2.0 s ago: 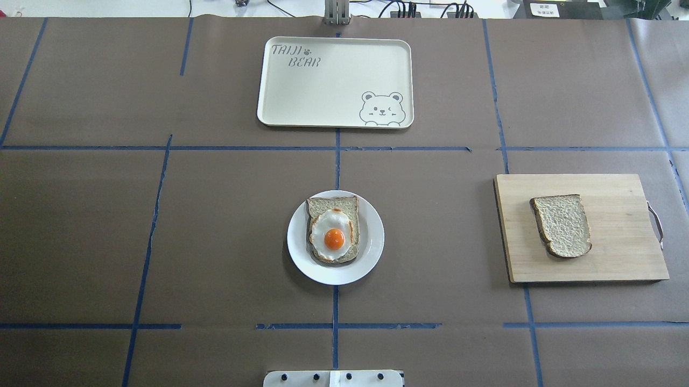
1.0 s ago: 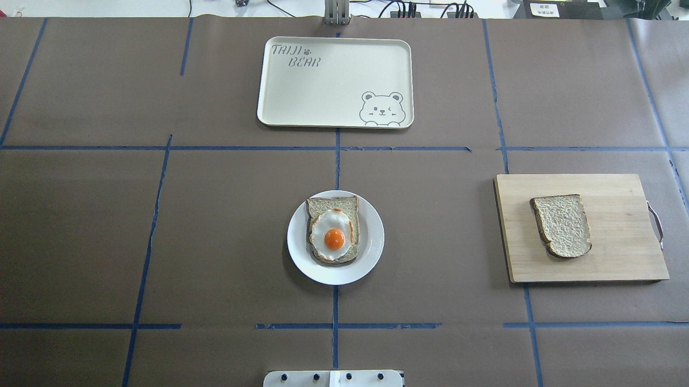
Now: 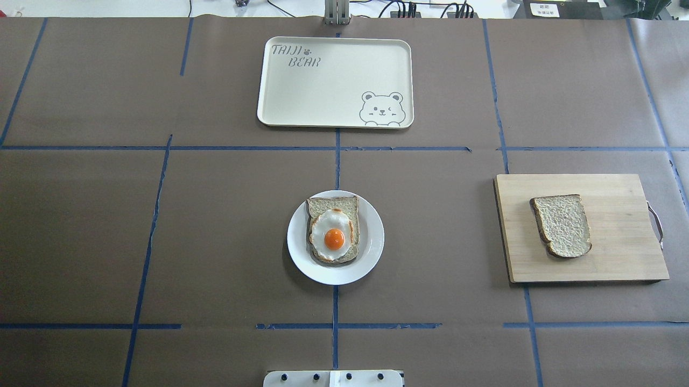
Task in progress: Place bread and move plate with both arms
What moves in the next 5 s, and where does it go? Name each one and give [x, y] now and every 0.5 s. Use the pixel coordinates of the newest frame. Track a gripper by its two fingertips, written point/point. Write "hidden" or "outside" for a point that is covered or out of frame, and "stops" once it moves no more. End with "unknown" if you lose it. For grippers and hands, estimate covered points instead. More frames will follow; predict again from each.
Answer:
plain bread slice: [561, 225] [561, 225] [561, 225] [561, 225] [561, 225] [561, 225] [560, 224] [558, 224] [557, 224] [549, 222] [526, 219]
robot's right gripper: outside [663, 215]/outside [595, 216]/[625, 215] [573, 217]/[601, 218] [576, 220]/[594, 221] [576, 224]/[594, 225] [577, 227]/[592, 229] [581, 229]/[585, 229] [581, 227]/[583, 228] [577, 226]/[578, 226] [563, 218]/[564, 218]

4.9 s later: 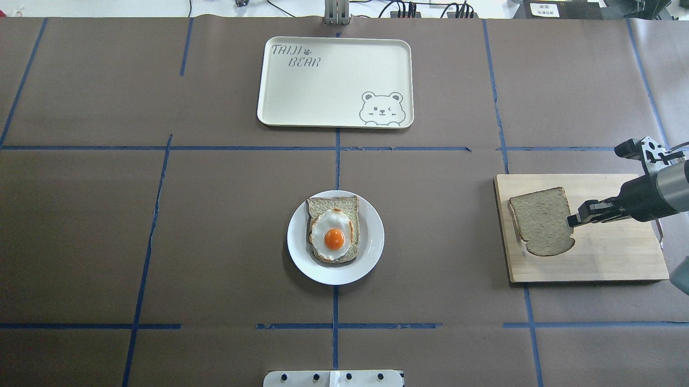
plain bread slice: [541, 220] [467, 213] [392, 206] [348, 206] [338, 215] [328, 223] [333, 226] stops
robot's left gripper: outside outside outside outside outside outside outside outside outside outside outside/[18, 162]
robot's right gripper: [569, 222]/[570, 222] [533, 199]/[533, 199] [434, 189]/[434, 189] [352, 215]/[353, 215] [345, 228]/[346, 228] [349, 226]/[350, 226] [356, 229]/[357, 229] [357, 232]/[360, 233] [350, 224]/[372, 228] [385, 183]/[417, 194] [441, 151]/[475, 164]

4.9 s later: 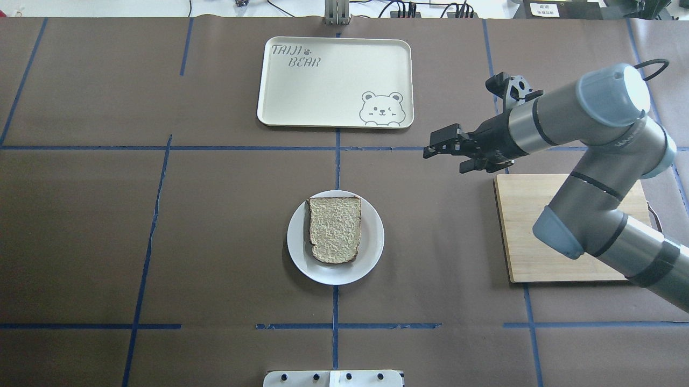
robot's left gripper: outside [93, 177]/[125, 165] [196, 193]/[225, 175] [249, 208]/[273, 191] [269, 224]/[288, 211] [288, 237]/[300, 230] [288, 238]/[298, 231] [293, 239]/[303, 233] [298, 244]/[307, 239] [304, 246]/[310, 242] [308, 242]/[309, 242]
robot's right gripper: [426, 155]/[459, 168] [500, 137]/[533, 148] [536, 137]/[569, 147] [565, 140]/[600, 148] [601, 130]/[638, 131] [607, 128]/[645, 128] stops

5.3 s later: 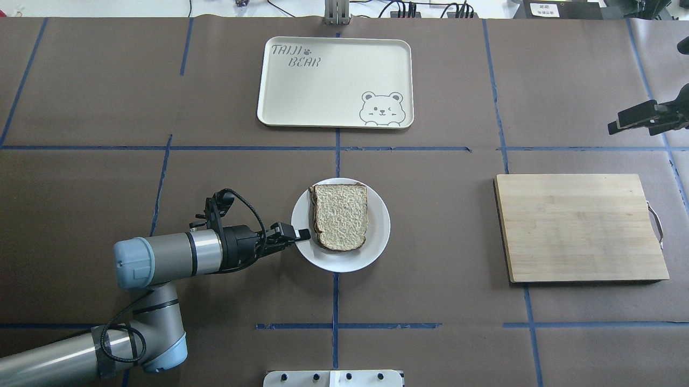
plain bread slice: [340, 216] [341, 167] [342, 101] [338, 71] [334, 66] stops
white round plate: [341, 225] [344, 177] [344, 112] [341, 82] [338, 76] stops
bread slice with fried egg: [337, 218] [338, 170] [338, 108] [334, 79] [331, 74] stops
robot's left gripper: [311, 233]/[312, 232] [314, 191]/[315, 189] [322, 130]/[322, 128] [324, 98]/[324, 97] [322, 97]/[322, 95] [319, 102]/[321, 95] [315, 106]/[321, 90] [295, 109]/[302, 94] [246, 110]/[259, 96] [141, 108]/[168, 105] outside/[13, 117]
robot's right gripper: [611, 130]/[649, 131] [615, 134]/[653, 134] [620, 140]/[659, 140] [627, 146]/[666, 146] [630, 148]/[669, 149] [630, 149]/[669, 149] [630, 149]/[669, 150] [629, 149]/[668, 149] [630, 148]/[670, 149] [644, 154]/[685, 152] outside

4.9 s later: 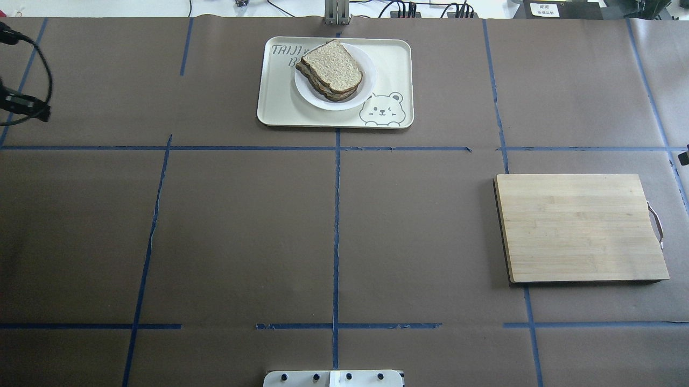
robot's left gripper: [13, 107]/[46, 117] outside outside outside outside outside outside outside outside outside outside
robot's right gripper: [682, 161]/outside outside outside outside outside outside outside outside stops

